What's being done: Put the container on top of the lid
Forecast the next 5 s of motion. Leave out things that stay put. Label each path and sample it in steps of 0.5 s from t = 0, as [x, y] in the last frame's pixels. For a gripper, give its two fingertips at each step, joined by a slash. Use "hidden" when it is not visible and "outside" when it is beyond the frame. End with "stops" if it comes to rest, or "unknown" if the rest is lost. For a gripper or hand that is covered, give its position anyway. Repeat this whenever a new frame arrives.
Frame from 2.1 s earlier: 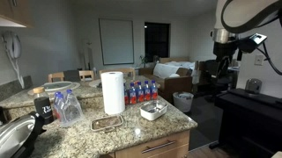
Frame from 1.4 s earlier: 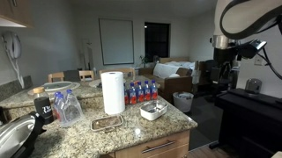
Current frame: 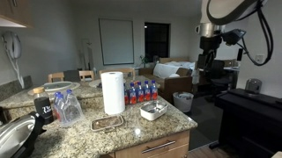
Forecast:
gripper: [209, 68]/[202, 75] [176, 62]/[170, 68] [166, 61]/[160, 66] [165, 67]/[159, 71] [158, 76]/[155, 79] [157, 87]/[154, 91] [155, 90]/[152, 93] [153, 94]/[151, 98] [154, 102]/[152, 106] [152, 110]/[150, 115] [150, 112]/[148, 117]

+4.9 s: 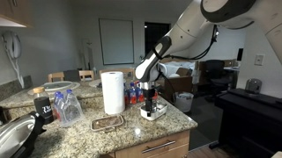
white metal food container: [153, 110] [151, 109] [148, 108] [147, 107] [148, 108] [149, 109] [147, 109] [144, 108] [140, 108] [132, 110] [124, 112]
gripper: [151, 111]/[149, 116] [149, 114]/[148, 119] [148, 116]/[147, 118] [144, 115]/[143, 115] [143, 115]/[143, 115] [145, 116]/[144, 117] [143, 116]/[143, 117] [139, 114]/[138, 114] [135, 115]/[134, 115] [124, 116]/[124, 116] [116, 117]/[115, 117]

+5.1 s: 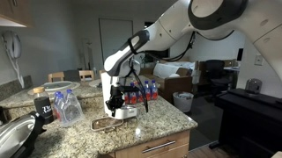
white metal food container: [123, 112] [120, 112] [119, 112] [118, 112] [118, 113] [122, 110] [119, 110] [115, 112] [110, 113] [105, 113] [105, 114]
gripper: [115, 116]/[114, 117] [110, 115]/[109, 115] [109, 116]/[108, 116] [108, 116]/[107, 116] [104, 116]/[103, 117] [108, 112]/[107, 112] [106, 114]/[104, 114] [103, 117]/[102, 117] [93, 120]/[92, 121] [89, 117]/[87, 118] [90, 118]/[88, 118]

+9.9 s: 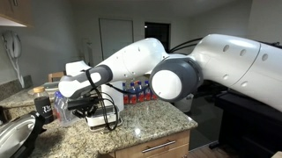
gripper: [90, 121]/[88, 121] [89, 121]/[88, 121] [89, 121]/[87, 121] [88, 121]/[87, 121] [90, 120]/[89, 121] [92, 120]/[90, 121] [92, 121]/[90, 121] [94, 123]/[90, 124] [98, 123]/[86, 127] [96, 118]/[80, 122] [95, 106]/[78, 112]

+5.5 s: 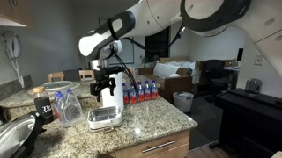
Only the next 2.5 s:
gripper: [112, 96]/[99, 102] [128, 97]/[117, 102] [135, 102]/[122, 105] [152, 111]/[137, 112] [172, 106]/[156, 109] [182, 104]/[167, 110]

